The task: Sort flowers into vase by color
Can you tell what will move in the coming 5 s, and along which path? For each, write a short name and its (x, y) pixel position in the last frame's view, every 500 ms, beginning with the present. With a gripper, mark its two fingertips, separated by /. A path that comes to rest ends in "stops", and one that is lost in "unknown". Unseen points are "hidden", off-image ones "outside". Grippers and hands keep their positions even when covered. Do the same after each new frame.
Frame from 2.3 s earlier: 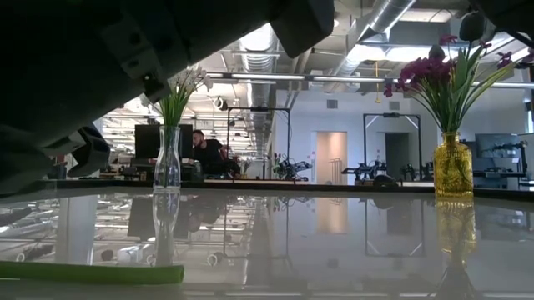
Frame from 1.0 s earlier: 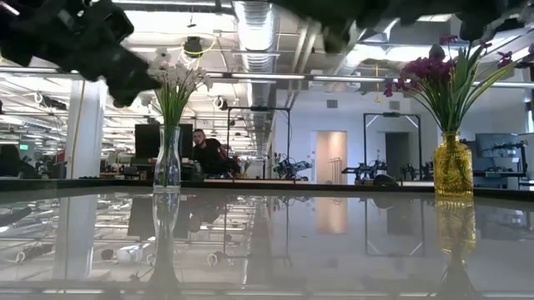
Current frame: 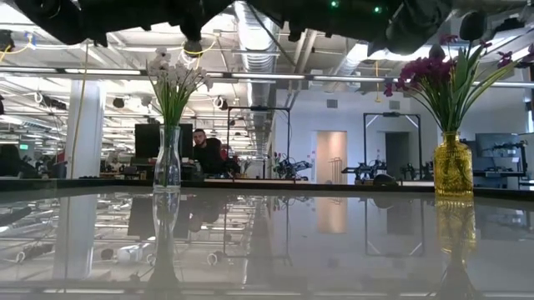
cream tulip with green stem: hidden hidden hidden hidden (214, 48) (213, 48) (212, 50) (211, 56) (208, 76) (203, 76) (199, 77)
robot's left gripper: outside outside outside (231, 9)/(231, 9) (214, 40)/(214, 40) (212, 63)/(212, 63) (207, 64)/(207, 64) (203, 71)/(203, 71) (203, 87)/(203, 87) (200, 89)/(200, 89) (196, 94)/(196, 94)
robot's right gripper: outside outside outside/(244, 5) (240, 37)/(246, 45) (243, 60)/(250, 66) (244, 63)/(250, 68) (244, 63)/(250, 69) (244, 62)/(249, 68) (244, 66)/(249, 71) (244, 73)/(249, 78) (244, 73)/(249, 78)

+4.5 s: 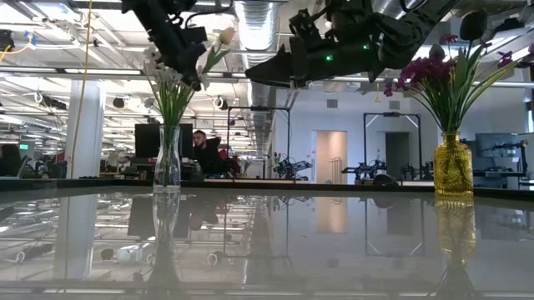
cream tulip with green stem: (203, 76) (199, 77) (196, 74) (194, 77) (189, 78) (189, 71) (187, 86) (185, 100) (184, 109) stops
robot's left gripper: (200, 89)/(200, 89) (196, 94)/(196, 94) (194, 89)/(194, 89) (190, 91)/(190, 91) (187, 94)/(187, 94) (179, 85)/(183, 85) (184, 71)/(192, 69) (183, 71)/(190, 69) (196, 51)/(202, 49) (187, 67)/(188, 66) (179, 15)/(179, 15)
robot's right gripper: (244, 73)/(249, 78) (244, 73)/(249, 78) (245, 73)/(250, 79) (245, 73)/(249, 79) (245, 74)/(249, 80) (244, 72)/(248, 78) (244, 70)/(248, 76) (244, 56)/(250, 64) (246, 59)/(252, 67) stops

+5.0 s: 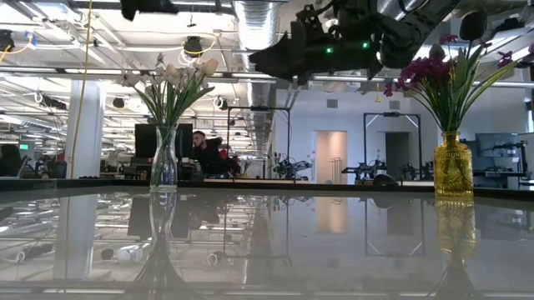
robot's left gripper: (179, 15)/(179, 15) outside outside outside outside (134, 31)/(134, 31) (141, 71)/(141, 71) (143, 87)/(143, 87) stops
robot's right gripper: (248, 56)/(254, 66) (275, 10)/(276, 29) outside (361, 12)/(358, 18) (359, 113)/(359, 113) (378, 115)/(378, 115) (371, 122)/(371, 122) (373, 129)/(373, 130) (379, 146)/(378, 148) stops

